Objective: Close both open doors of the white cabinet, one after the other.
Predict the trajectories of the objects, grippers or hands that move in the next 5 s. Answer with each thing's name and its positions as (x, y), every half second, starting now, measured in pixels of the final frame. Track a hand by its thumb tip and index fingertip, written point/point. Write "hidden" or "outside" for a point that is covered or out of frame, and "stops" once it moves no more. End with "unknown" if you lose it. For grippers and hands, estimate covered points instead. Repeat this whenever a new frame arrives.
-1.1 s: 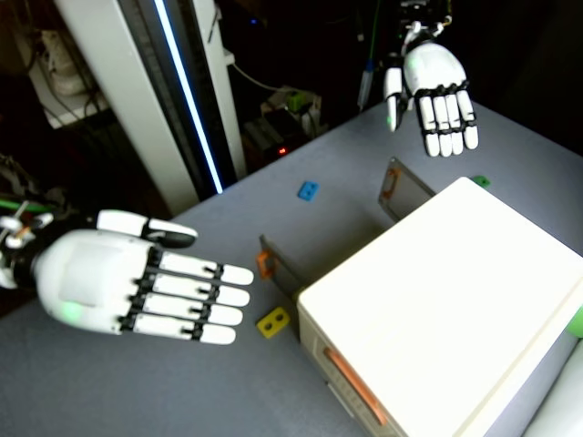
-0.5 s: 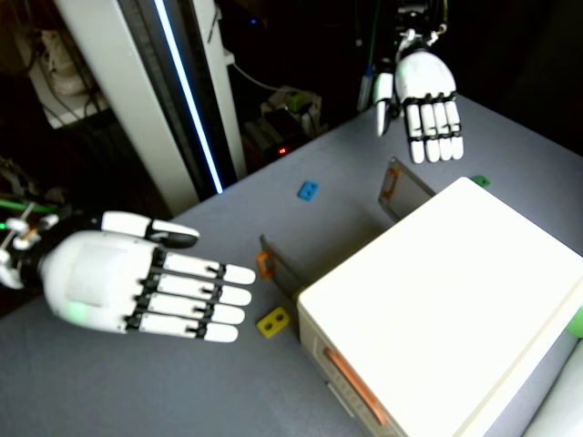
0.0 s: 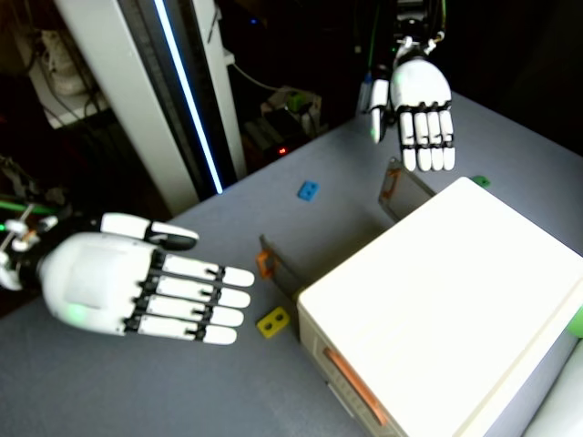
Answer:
translucent cabinet door with orange handle: (410, 198) (409, 199) (406, 201) (402, 204) (400, 209) (398, 213) (397, 219) (398, 226) hidden hidden hidden
right robot hand: (376, 142)/(411, 170) (376, 144)/(410, 172) (371, 147)/(403, 175) (364, 150)/(394, 179) (358, 156)/(386, 186) (353, 160)/(379, 192) (355, 168)/(380, 200) (350, 174)/(376, 209) (350, 174)/(375, 211) (349, 166)/(376, 200) (366, 147)/(400, 178)

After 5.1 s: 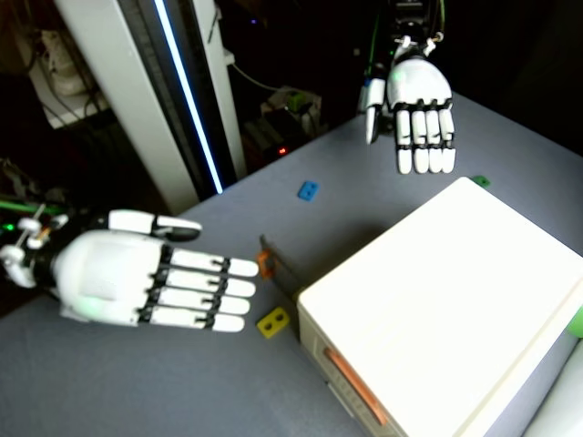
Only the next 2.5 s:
translucent cabinet door with orange handle: (281, 273) (286, 271) (295, 267) (308, 264) (321, 263) hidden
left robot hand: (201, 229)/(258, 269) (214, 215)/(275, 252) (223, 208)/(288, 239) (237, 199)/(304, 224) (253, 200)/(319, 220) (268, 212)/(332, 230)
right robot hand: (369, 143)/(404, 173) (371, 138)/(409, 167) (374, 138)/(414, 166) stops

